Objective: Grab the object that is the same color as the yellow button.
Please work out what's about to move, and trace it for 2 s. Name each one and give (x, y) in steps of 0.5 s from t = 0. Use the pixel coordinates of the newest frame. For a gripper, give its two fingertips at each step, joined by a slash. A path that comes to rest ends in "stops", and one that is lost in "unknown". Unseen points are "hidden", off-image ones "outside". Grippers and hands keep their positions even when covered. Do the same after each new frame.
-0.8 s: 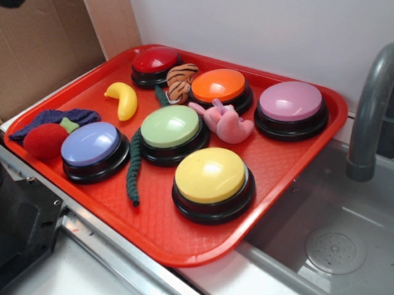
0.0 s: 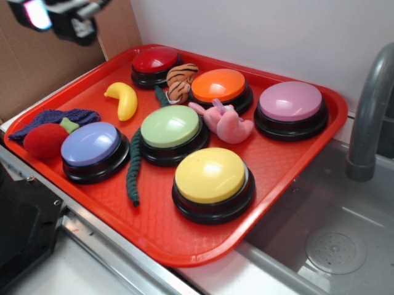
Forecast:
robot's right gripper: (46, 32)/(82, 42) (96, 73)/(134, 77) (110, 106)/(148, 109) (117, 115)/(146, 115) (120, 110)/(143, 113)

